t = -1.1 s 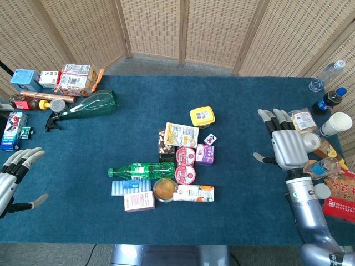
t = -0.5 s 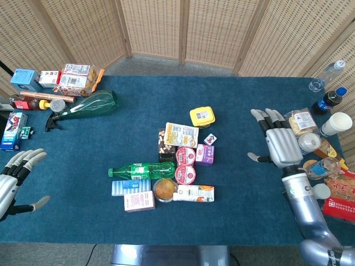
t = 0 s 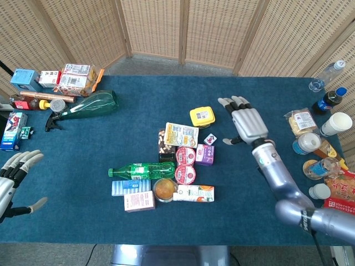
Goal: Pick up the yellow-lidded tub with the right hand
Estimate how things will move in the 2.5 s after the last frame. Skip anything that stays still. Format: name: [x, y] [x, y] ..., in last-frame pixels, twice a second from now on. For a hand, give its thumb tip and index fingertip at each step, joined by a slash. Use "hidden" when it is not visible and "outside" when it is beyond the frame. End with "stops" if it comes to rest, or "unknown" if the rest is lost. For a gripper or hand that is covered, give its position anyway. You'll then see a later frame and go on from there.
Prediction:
green tub with yellow lid: [202, 117] [202, 117] [202, 117] [203, 119] [206, 117] [214, 112]
left robot hand: [47, 199]/[43, 155] [44, 198]/[39, 155] [41, 198]/[35, 155] [36, 199]/[29, 155] [37, 198]/[30, 155] [42, 200]/[35, 156]
right robot hand: [224, 140]/[219, 99] [214, 136]/[206, 99] [211, 133]/[200, 100] [211, 131]/[201, 105] [212, 129]/[207, 104] [219, 127]/[219, 98]

